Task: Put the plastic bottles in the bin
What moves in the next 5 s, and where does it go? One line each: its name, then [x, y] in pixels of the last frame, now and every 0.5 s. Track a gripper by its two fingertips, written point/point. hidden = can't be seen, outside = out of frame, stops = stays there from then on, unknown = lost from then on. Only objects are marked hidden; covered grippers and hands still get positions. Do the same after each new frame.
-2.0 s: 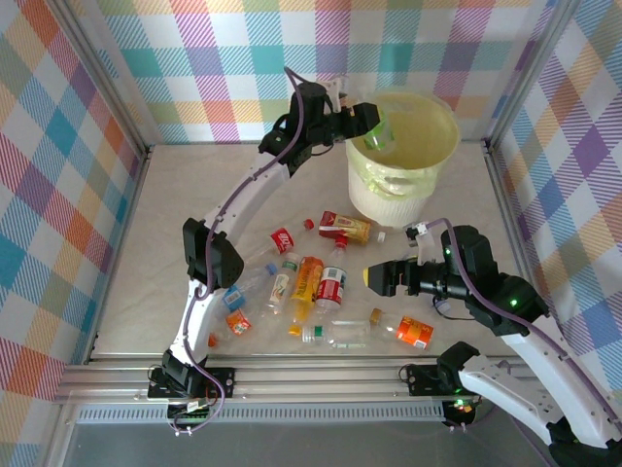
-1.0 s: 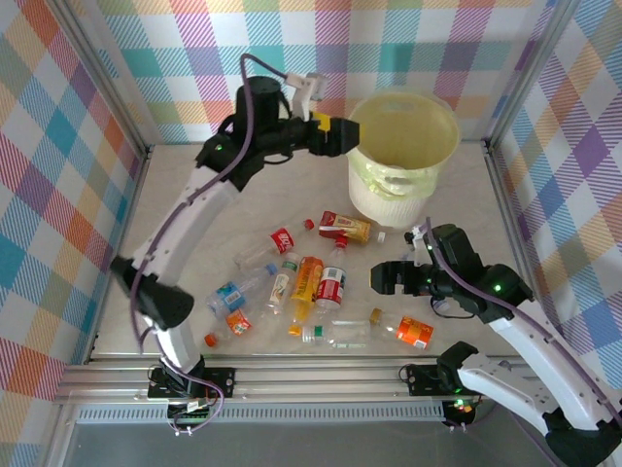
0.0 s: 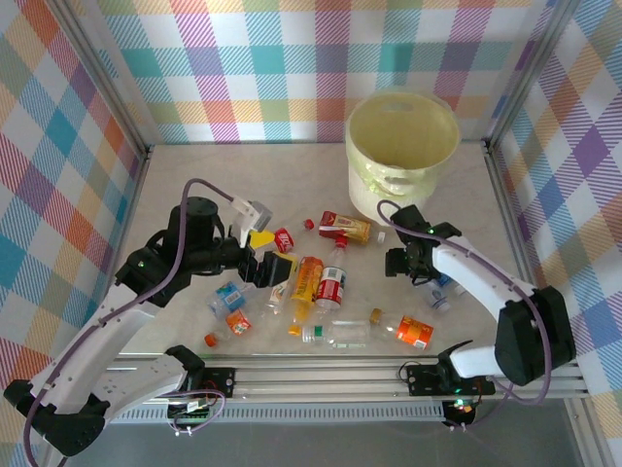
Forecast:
clear bottle with pale blue cap: [428, 287] [428, 287] [425, 289] [417, 287] [401, 271] [377, 249] [361, 194] [374, 137] [395, 125] [391, 140] [390, 148]
robot's left gripper: [275, 238]/[296, 262] [273, 245]/[294, 269] [274, 247]/[295, 270] [274, 247]/[295, 270] [266, 242]/[290, 266] [250, 236]/[277, 262] [255, 237]/[281, 262] [255, 237]/[282, 262] [256, 237]/[283, 262] [257, 238]/[284, 262] [272, 248]/[293, 273]
robot's right gripper: [395, 269]/[424, 270] [398, 269]/[426, 266] [396, 269]/[419, 264] [394, 266]/[410, 259] [374, 252]/[389, 242] [346, 225]/[363, 215] [327, 166]/[348, 155] [359, 100]/[382, 94] [384, 92]/[407, 90] [371, 133]/[394, 129] [376, 135]/[407, 130]

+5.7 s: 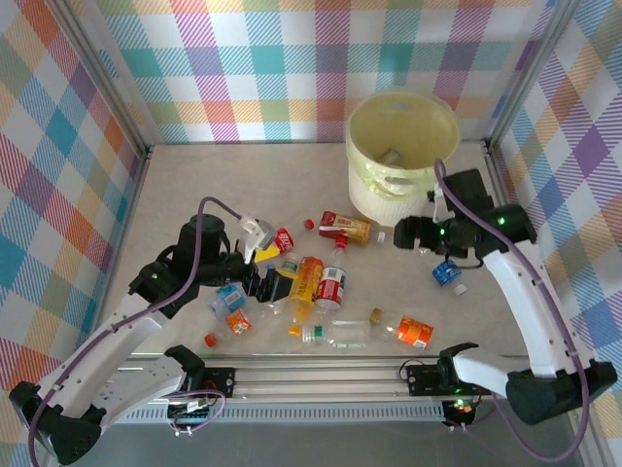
orange-label bottle with gold cap: [403, 328] [403, 328] [403, 328] [403, 328] [405, 321] [396, 314] [393, 303] [393, 280] [391, 221] [389, 163] [393, 123]
robot's left gripper: [279, 252]/[297, 278] [279, 252]/[297, 278] [279, 253]/[297, 279] [278, 254]/[296, 280] [279, 254]/[297, 280] [278, 254]/[296, 279] [278, 254]/[297, 279] [276, 246]/[295, 272] [278, 232]/[298, 258] [281, 222]/[301, 250] [283, 222]/[303, 251]
robot's right gripper: [400, 238]/[435, 243] [374, 306]/[409, 313] [368, 329]/[401, 341] [370, 326]/[402, 342] [372, 310]/[402, 328] [380, 302]/[401, 311] [383, 296]/[403, 302] [384, 271]/[404, 272] [373, 208]/[394, 206] [373, 147]/[395, 145] [386, 101]/[407, 101]

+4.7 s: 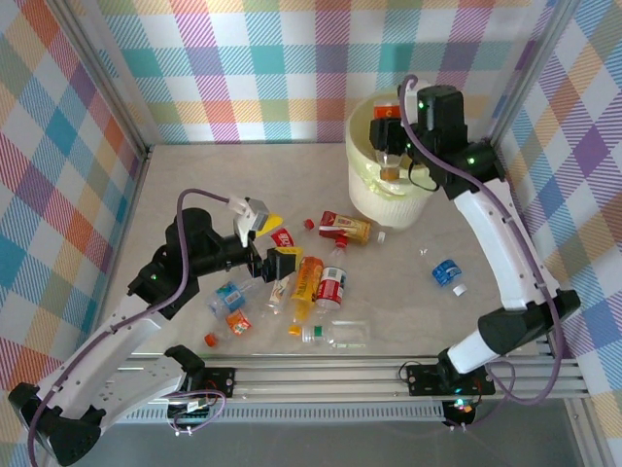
orange-label bottle with gold cap: [388, 139] [397, 120] [396, 131] [392, 146] [388, 155] [388, 161] stops
robot's left gripper: [282, 221]/[302, 250] [284, 223]/[303, 251] [285, 226]/[304, 253] [284, 229]/[305, 254] [285, 231]/[306, 256] [285, 232]/[306, 257] [282, 238]/[304, 262] [281, 239]/[303, 263] [279, 238]/[301, 263] [281, 242]/[299, 272] [281, 243]/[296, 275]
robot's right gripper: [378, 126]/[399, 124] [391, 96]/[412, 97] [389, 126]/[408, 127] [382, 147]/[399, 148] [376, 147]/[401, 148] [384, 135]/[412, 137] [378, 183]/[408, 182] [349, 269]/[376, 263] [340, 321]/[369, 307] [337, 340]/[364, 319] [331, 346]/[354, 318]

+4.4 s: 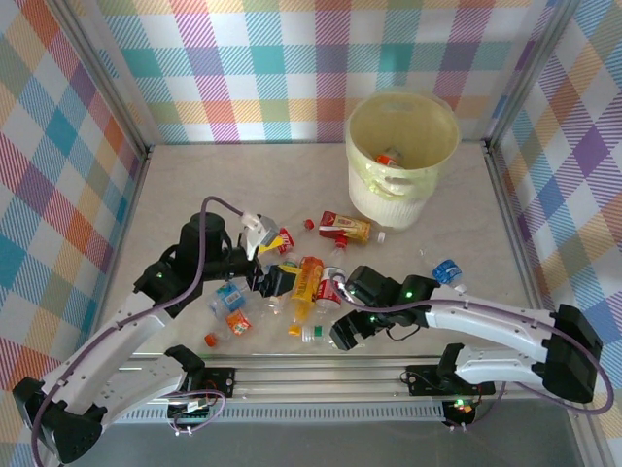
clear bottle with green neck band: [337, 334] [337, 334] [337, 334] [338, 331] [337, 328] [332, 319] [337, 291] [358, 241] [383, 171] [401, 126] [405, 132]
robot's left gripper: [282, 242]/[300, 271] [280, 243]/[296, 275] [282, 244]/[297, 277] [282, 244]/[297, 277] [282, 244]/[297, 277] [286, 211]/[302, 247] [298, 180]/[314, 215] [306, 193]/[317, 229] [323, 213]/[335, 244] [324, 218]/[338, 249] [326, 225]/[340, 255]
robot's right gripper: [338, 338]/[365, 318] [330, 344]/[354, 317] [334, 347]/[353, 321] [336, 339]/[348, 319] [336, 337]/[346, 319] [328, 329]/[339, 311] [323, 298]/[337, 283] [350, 241]/[368, 230] [369, 167]/[391, 160] [395, 113]/[417, 113] [398, 129]/[418, 131]

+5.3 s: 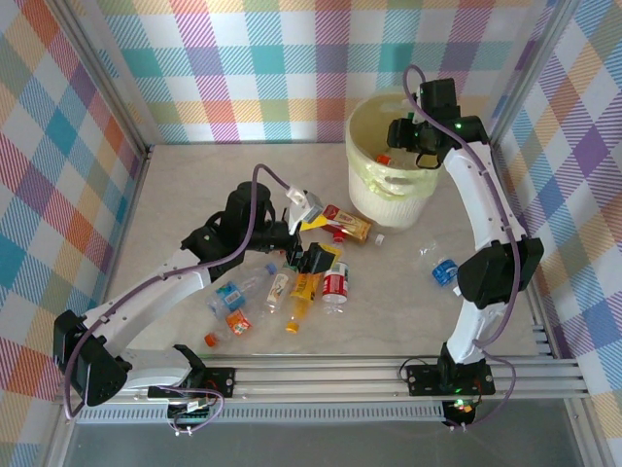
blue-label bottle with white cap: [441, 268] [441, 268] [441, 268] [441, 268] [440, 267] [431, 270] [429, 271] [430, 269] [438, 256] [449, 223] [446, 174]
robot's left gripper: [327, 224]/[340, 254] [327, 226]/[341, 256] [328, 226]/[341, 256] [328, 227]/[340, 257] [330, 229]/[342, 260] [330, 230]/[342, 262] [331, 231]/[343, 262] [330, 232]/[342, 263] [330, 231]/[342, 262] [327, 223]/[341, 255] [318, 209]/[333, 237]
robot's right gripper: [395, 136]/[416, 139] [396, 130]/[429, 134] [416, 157]/[457, 160] [423, 221]/[461, 230] [423, 249]/[455, 264] [418, 256]/[449, 271] [417, 261]/[444, 275] [420, 263]/[438, 273] [430, 250]/[448, 260] [444, 213]/[463, 223] [436, 158]/[458, 164]

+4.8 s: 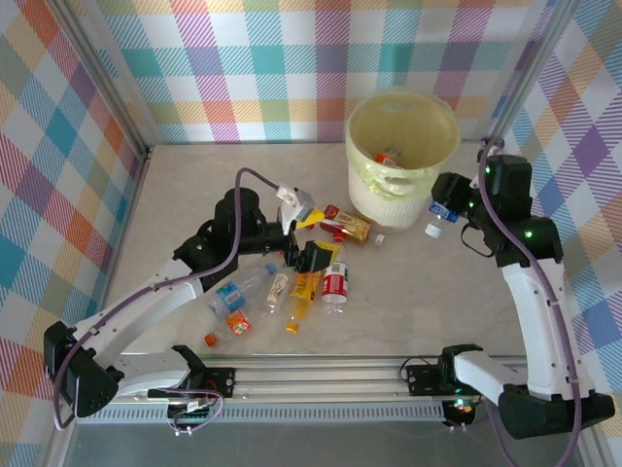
blue-label bottle with white cap: [451, 197] [429, 144] [409, 125] hidden hidden hidden hidden hidden hidden hidden hidden
robot's left gripper: [323, 217]/[338, 247] [312, 200]/[327, 224] [310, 194]/[324, 217] [306, 193]/[321, 215] [307, 195]/[322, 217] [312, 203]/[326, 229] [312, 201]/[328, 227] [262, 230]/[288, 248] [259, 266]/[283, 284] [263, 264]/[285, 285] [264, 265]/[285, 285]
robot's right gripper: [441, 183]/[462, 191] [420, 131]/[443, 135] [402, 99]/[425, 102] [386, 126]/[409, 126] [375, 137]/[406, 135] [385, 144]/[419, 143] [374, 231]/[404, 231] [356, 259]/[384, 262] [335, 273]/[364, 278] [325, 276]/[354, 283] [326, 277]/[348, 282]

